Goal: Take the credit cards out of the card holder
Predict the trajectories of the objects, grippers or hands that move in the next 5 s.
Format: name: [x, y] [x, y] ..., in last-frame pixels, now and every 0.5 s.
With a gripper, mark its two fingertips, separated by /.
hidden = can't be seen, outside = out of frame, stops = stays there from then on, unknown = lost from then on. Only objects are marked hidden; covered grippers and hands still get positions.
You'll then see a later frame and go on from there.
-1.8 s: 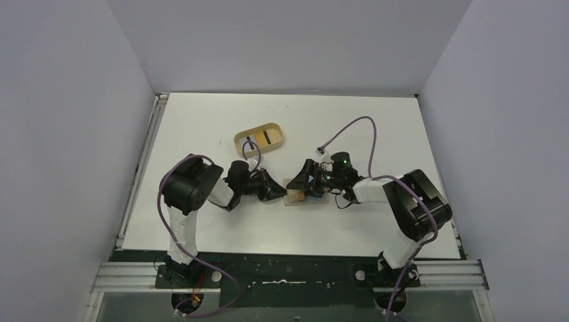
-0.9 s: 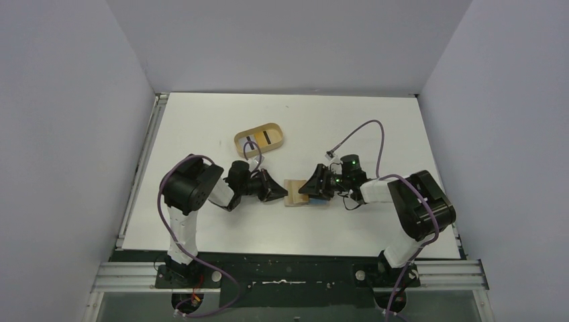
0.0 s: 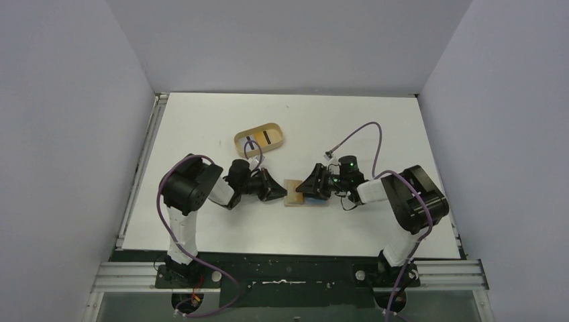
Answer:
gold credit card: [297, 192] [296, 191] [295, 190] [297, 189] [302, 191] [304, 193] [305, 193] [306, 193] [308, 194] [313, 194] [312, 180]
robot's right gripper: [296, 191]/[301, 194] [290, 185]/[293, 190] [284, 185]/[286, 190] [286, 183]/[289, 188] [293, 188]/[297, 192] [296, 194]/[300, 197] [299, 196]/[303, 198] [301, 196]/[305, 198] [306, 196]/[309, 198] [311, 197]/[312, 197] [325, 190]/[325, 190]

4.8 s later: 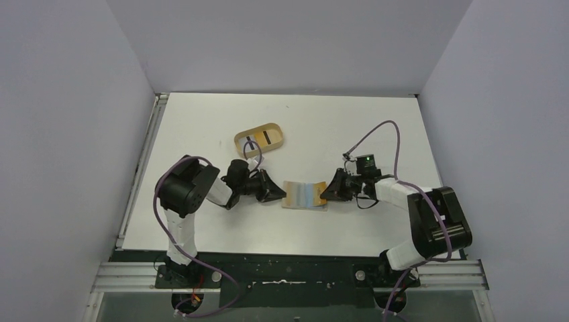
tan card holder with blue sleeves: [305, 196] [292, 195] [280, 194] [277, 193] [275, 192] [270, 192] [268, 192] [268, 193] [269, 196] stops
gold credit card: [320, 194] [296, 153] [275, 127] [271, 129] [268, 130] [269, 134] stops
robot's left gripper: [287, 195]/[287, 195] [275, 198]/[275, 198] [259, 198]/[259, 198] [254, 198]/[254, 198] [256, 196]/[256, 196] [252, 196]/[252, 196] [250, 196]/[250, 196] [250, 196]/[250, 196] [251, 201]/[251, 201] stops
robot's right gripper: [321, 197]/[321, 197] [319, 158]/[319, 158] [270, 128]/[270, 128] [265, 129]/[265, 129] [267, 133]/[267, 133] [266, 132]/[273, 132] [273, 134]/[284, 132] [256, 200]/[264, 195] [252, 200]/[260, 196] [257, 203]/[265, 198] [280, 193]/[288, 188]

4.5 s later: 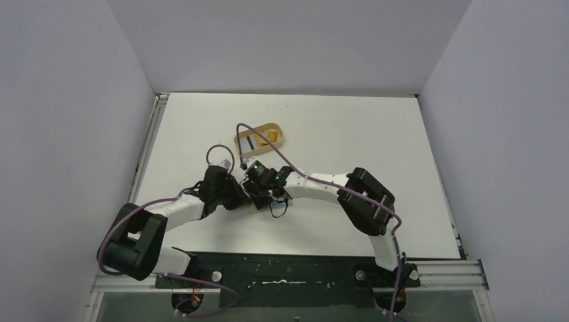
tan card holder with blue sleeves: [269, 197] [270, 197] [270, 198] [271, 198] [273, 197] [278, 198] [285, 201] [287, 197] [289, 193] stops
robot's left gripper: [251, 201]/[251, 201] [251, 201]/[251, 201] [251, 202]/[251, 202] [252, 202]/[252, 202] [254, 201]/[254, 201] [257, 197]/[257, 197] [266, 201]/[266, 201] [271, 189]/[271, 189] stops
robot's right gripper: [257, 203]/[265, 198] [282, 192]/[290, 187] [287, 176]/[298, 171] [261, 201]/[271, 197] [256, 203]/[265, 201] [254, 203]/[264, 202] [268, 196]/[278, 196] [277, 195]/[287, 195] [283, 192]/[293, 193] [280, 191]/[290, 193] [269, 188]/[277, 191]

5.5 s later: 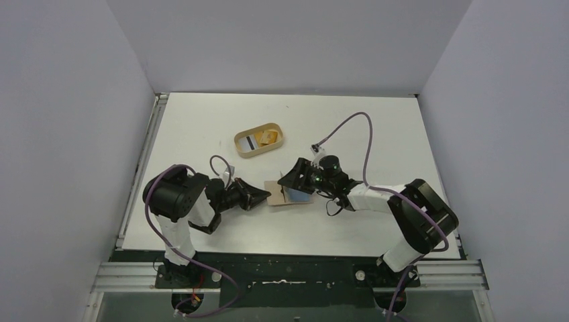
robot's right gripper: [278, 182]/[287, 185] [276, 188]/[287, 190] [278, 191]/[289, 193] [275, 192]/[285, 195] [274, 194]/[282, 198] [277, 194]/[285, 198] [278, 195]/[286, 199] [278, 195]/[286, 198] [278, 195]/[286, 198] [276, 195]/[284, 199] [275, 193]/[281, 197]

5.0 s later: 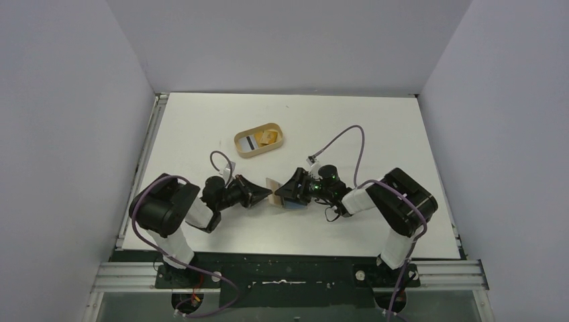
tan card holder with blue sleeves: [285, 195] [284, 195] [282, 195] [281, 196] [278, 196] [276, 196] [273, 198] [271, 199] stops
robot's left gripper: [272, 191]/[272, 191] [270, 188]/[270, 188] [267, 191]/[267, 191] [266, 187]/[266, 187] [263, 192]/[263, 192] [262, 192]/[262, 192] [256, 194]/[256, 194] [250, 205]/[252, 203] stops
robot's right gripper: [275, 193]/[281, 197] [272, 194]/[275, 198] [276, 197]/[278, 202] [270, 197]/[273, 202] [270, 197]/[272, 202] [265, 199]/[269, 203] [253, 195]/[260, 198] [247, 194]/[253, 197] [250, 195]/[255, 199] [261, 191]/[268, 194] [259, 200]/[268, 201]

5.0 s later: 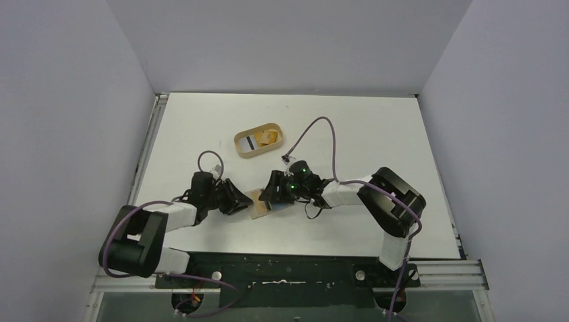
robot's left gripper: [248, 205]/[251, 202] [252, 205]/[252, 205] [251, 204]/[251, 204] [252, 199]/[252, 199] [254, 194]/[254, 194] [252, 196]/[252, 196] [254, 189]/[254, 189] [254, 181]/[254, 181] [253, 184]/[253, 184] [256, 186]/[256, 186] [257, 190]/[257, 190]
robot's right gripper: [259, 199]/[268, 200] [258, 201]/[266, 202] [259, 199]/[267, 202] [254, 196]/[261, 199] [255, 194]/[260, 198] [258, 192]/[261, 198] [259, 191]/[262, 196] [256, 189]/[259, 193] [254, 186]/[257, 191] [256, 188]/[260, 192] [260, 192]/[263, 196]

